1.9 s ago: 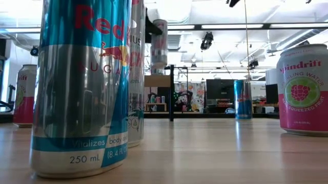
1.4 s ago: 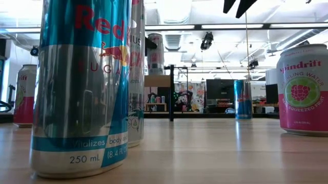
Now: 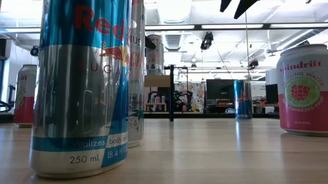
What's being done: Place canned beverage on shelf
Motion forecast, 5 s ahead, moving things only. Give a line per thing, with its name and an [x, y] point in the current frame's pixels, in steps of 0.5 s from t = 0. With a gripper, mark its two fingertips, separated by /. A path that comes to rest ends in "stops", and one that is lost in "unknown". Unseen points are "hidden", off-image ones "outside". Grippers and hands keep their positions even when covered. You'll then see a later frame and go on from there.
blue and silver Red Bull can: [83, 74] [83, 74] [83, 74] [83, 74] [83, 74] [83, 74] [83, 74] [83, 74] [80, 74] [77, 74] [73, 74]
robot's left gripper: [154, 55]/[155, 47] [150, 51]/[151, 42] [128, 58]/[130, 48] [112, 38]/[114, 23] [102, 45]/[100, 22] [107, 44]/[107, 25] [112, 29]/[111, 22] [115, 32]/[114, 25] [99, 13]/[96, 3] [99, 15]/outside [93, 28]/outside
robot's right gripper: [222, 12]/[234, 19] [221, 13]/[233, 19] [219, 12]/[231, 19] outside/[191, 8] outside/[171, 7] outside/[151, 3] outside outside outside/[135, 9] outside/[126, 38] [105, 9]/[124, 36]

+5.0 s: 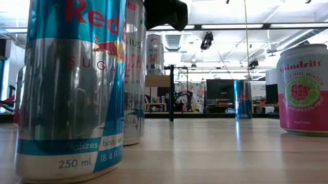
white Celsius can: [121, 68] [123, 44] [124, 20] [120, 18] [123, 22] [131, 30] [140, 38] [154, 46] [155, 46] [152, 48] [152, 49]
robot's left gripper: [93, 28]/outside [103, 37]/[95, 18] [122, 32]/[119, 11] [133, 21]/outside [133, 15]/outside [133, 25]/[133, 12] [146, 34]/[148, 26] [160, 39]/[162, 33] [161, 42]/[163, 35] [156, 44]/[159, 38] [155, 44]/[158, 38]
robot's right gripper: [105, 9]/[124, 36] outside/[139, 14] outside/[134, 0] outside outside outside outside outside outside outside outside

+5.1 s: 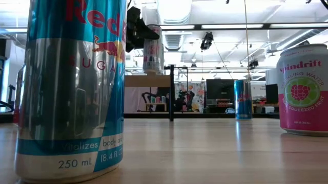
blue and silver Red Bull can: [243, 100] [243, 100] [243, 100] [243, 100] [243, 100] [243, 100] [243, 100] [243, 100] [243, 100] [244, 102] [240, 112]
robot's left gripper: [156, 45]/[158, 39] [158, 49]/[161, 43] [157, 51]/[160, 43] [155, 52]/[159, 43] [147, 47]/[150, 39] [139, 42]/[143, 34] [123, 34]/[126, 23] [112, 45]/[116, 30] [122, 56]/[128, 41] [129, 46]/[137, 33] [126, 47]/[135, 34]
robot's right gripper: outside outside outside outside outside outside [192, 9]/[204, 19] [220, 49]/[231, 50] [236, 73]/[246, 74] [237, 83]/[245, 84] [233, 72]/[242, 78]

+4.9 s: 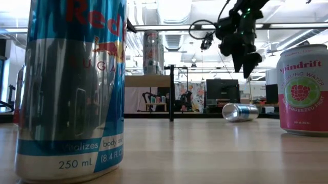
blue and silver Red Bull can: [240, 112] [240, 112] [239, 113] [245, 113] [233, 88] [214, 40] [191, 9] [158, 1] hidden hidden hidden
robot's left gripper: [127, 46]/[136, 33] [119, 65]/[130, 55] [115, 64]/[125, 56] [109, 67]/[118, 60] [110, 61]/[118, 52] [112, 47]/[117, 36] [118, 23]/[122, 9] [130, 3]/outside outside outside outside
robot's right gripper: [236, 72]/[244, 78] [240, 98]/[259, 100] [230, 112]/[250, 118] [233, 123]/[248, 126] [216, 90]/[228, 96] [200, 26]/[206, 37] outside/[182, 3] outside outside outside outside

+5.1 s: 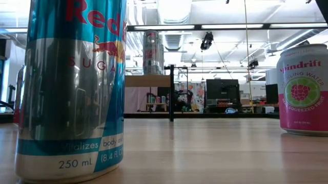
blue and silver Red Bull can: hidden hidden [129, 33] [136, 58] [138, 64] stops
robot's left gripper: outside outside [129, 38]/[130, 35] [138, 61]/[138, 59] [139, 66]/[139, 64] [138, 66]/[140, 62] [130, 52]/[133, 47] [114, 38]/[117, 28] [107, 42]/[109, 26] [100, 38]/[100, 18] [86, 8]/outside
robot's right gripper: outside outside outside outside outside outside outside [202, 9]/[214, 20] [233, 13]/[248, 29] outside/[207, 19] outside

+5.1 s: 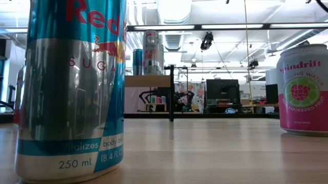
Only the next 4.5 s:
blue and silver Red Bull can: [73, 74] [73, 74] [70, 74] [78, 66] [123, 35] [125, 12] [111, 5] [109, 5] [111, 8] [119, 20]
robot's left gripper: [85, 9]/outside [87, 26]/outside [90, 32]/[88, 5] [91, 32]/[90, 6] [92, 29]/[88, 3] [102, 16]/outside [118, 10]/outside [125, 14]/outside [125, 9]/outside [130, 19]/[126, 7]
robot's right gripper: outside outside outside/[80, 18] outside/[77, 19] outside/[126, 4] outside outside outside outside/[127, 2] outside/[140, 6]

